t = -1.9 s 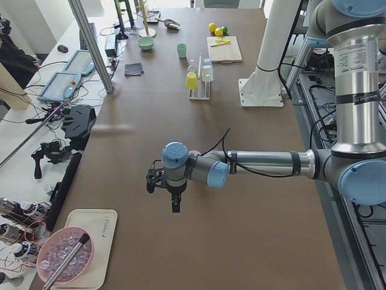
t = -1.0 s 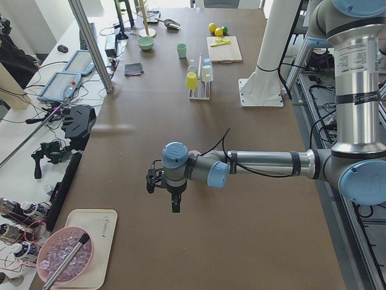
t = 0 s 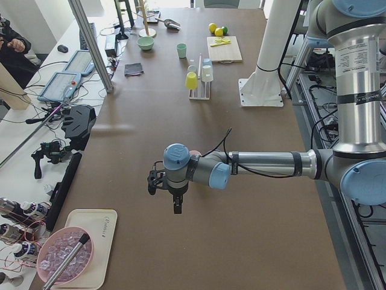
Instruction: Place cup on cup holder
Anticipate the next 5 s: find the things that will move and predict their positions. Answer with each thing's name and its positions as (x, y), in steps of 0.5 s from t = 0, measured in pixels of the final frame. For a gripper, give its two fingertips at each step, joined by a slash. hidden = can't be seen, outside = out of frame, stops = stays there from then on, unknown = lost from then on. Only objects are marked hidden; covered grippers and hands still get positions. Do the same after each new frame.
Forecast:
robot's left gripper: (178, 210)/(179, 190) (173, 204)/(173, 184) (154, 176)/(157, 159) (155, 169)/(157, 154) (163, 169)/(166, 154) (168, 165)/(174, 151) (175, 165)/(182, 151) (181, 163)/(186, 149) (188, 164)/(193, 150) (189, 165)/(196, 152) (190, 166)/(197, 154)
robot's right gripper: (193, 4)/outside (194, 4)/outside (193, 3)/outside (194, 4)/outside (190, 7)/(191, 2) (187, 15)/(185, 7) (186, 23)/(181, 15) (181, 33)/(173, 28) (181, 42)/(171, 37) (183, 48)/(173, 43) (186, 50)/(175, 47)

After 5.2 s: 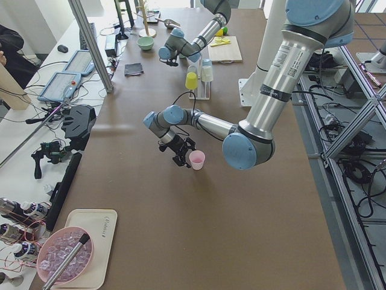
pink cup: (197, 160) (197, 160) (197, 160) (197, 160) (198, 160) (198, 160) (198, 159) (186, 159) (174, 159) (162, 158) (156, 155)
robot's left gripper: (190, 167)/(198, 154) (192, 169)/(200, 157) (193, 170)/(201, 158) (193, 172)/(202, 160) (194, 172)/(202, 160) (196, 172)/(203, 164) (197, 170)/(204, 161) (187, 171)/(194, 161) (170, 171)/(178, 162) (154, 169)/(164, 161) (140, 161)/(151, 155)

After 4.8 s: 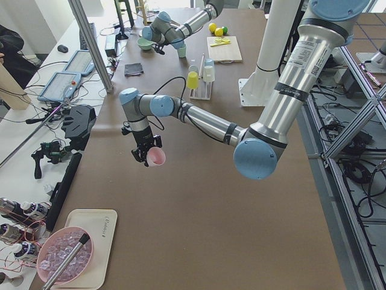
pink cup: (156, 157) (156, 153) (156, 150) (159, 140) (163, 128) (168, 116) (177, 100) (186, 84) (195, 70) (198, 68) (202, 66)
green cup: (182, 51) (182, 51) (182, 51) (182, 51) (182, 51) (182, 51) (182, 51) (182, 51) (181, 50) (181, 44) (180, 38)
robot's left gripper: (146, 165)/(157, 158) (141, 160)/(152, 153) (146, 153)/(156, 147) (146, 131)/(157, 125) (151, 116)/(163, 110) (157, 107)/(169, 102) (161, 88)/(172, 84) (170, 78)/(181, 73) (178, 76)/(187, 70) (185, 71)/(194, 65) (193, 68)/(202, 62)
robot's right gripper: (181, 46)/(174, 41) (180, 47)/(173, 42) (180, 49)/(172, 44) (181, 52)/(174, 46) (183, 54)/(176, 48) (185, 54)/(177, 49) (186, 55)/(178, 49) (187, 55)/(180, 50) (187, 55)/(180, 50) (186, 51)/(181, 47) (183, 43)/(178, 40)

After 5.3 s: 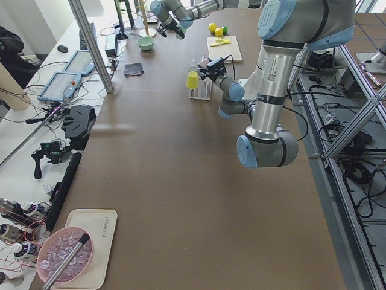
pink cup: (204, 65) (205, 64) (206, 62) (206, 61) (205, 61) (206, 62) (206, 64) (206, 65) (206, 70) (207, 78) (207, 81)
green cup: (180, 34) (178, 31) (177, 29) (175, 27) (173, 26) (171, 22) (170, 18) (170, 14) (175, 22) (183, 37) (185, 48)
robot's right gripper: (184, 38)/(179, 34) (185, 30)/(180, 28) (182, 31)/(177, 31) (180, 32)/(174, 33) (178, 30)/(171, 30) (175, 27)/(167, 26) (174, 22)/(166, 20) (172, 18)/(164, 16) (175, 23)/(167, 22) (184, 38)/(176, 38) (185, 51)/(178, 50)

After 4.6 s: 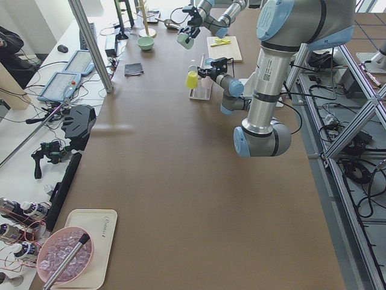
green cup: (185, 40) (185, 51) (186, 53) (188, 54) (189, 55) (191, 55) (193, 56) (193, 55) (192, 55) (193, 56) (194, 58)
robot's left gripper: (198, 68)/(210, 64) (200, 66)/(212, 62) (198, 64)/(211, 60) (185, 67)/(198, 65) (175, 76)/(189, 74) (166, 93)/(179, 90) (158, 115)/(171, 110) (156, 131)/(169, 124) (153, 133)/(167, 125) (154, 138)/(167, 129) (149, 145)/(162, 136)
robot's right gripper: (185, 43)/(178, 42) (185, 53)/(178, 52) (187, 59)/(180, 58) (189, 60)/(182, 58) (191, 58)/(184, 57) (194, 58)/(186, 57) (194, 58)/(186, 58) (195, 58)/(186, 57) (192, 55)/(183, 54) (195, 59)/(187, 58) (196, 59)/(187, 59)

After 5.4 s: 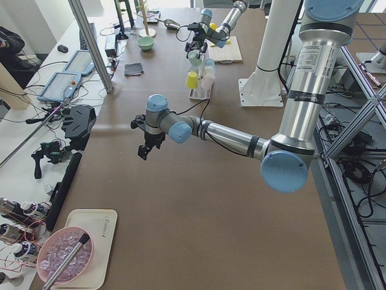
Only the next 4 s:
robot's left gripper: (145, 159)/(157, 149) (140, 178)/(153, 166) (154, 210)/(164, 192) (176, 239)/(179, 213) (177, 229)/(180, 205) (177, 227)/(180, 203) (177, 236)/(180, 212) (171, 234)/(176, 210) (165, 221)/(172, 198)
robot's right gripper: (196, 58)/(187, 58) (198, 57)/(186, 56) (193, 50)/(182, 50) (184, 35)/(176, 35) (178, 30)/(175, 25) (188, 22)/(189, 17) (198, 14)/(199, 9) (201, 9)/(203, 4) (199, 7)/(201, 2)

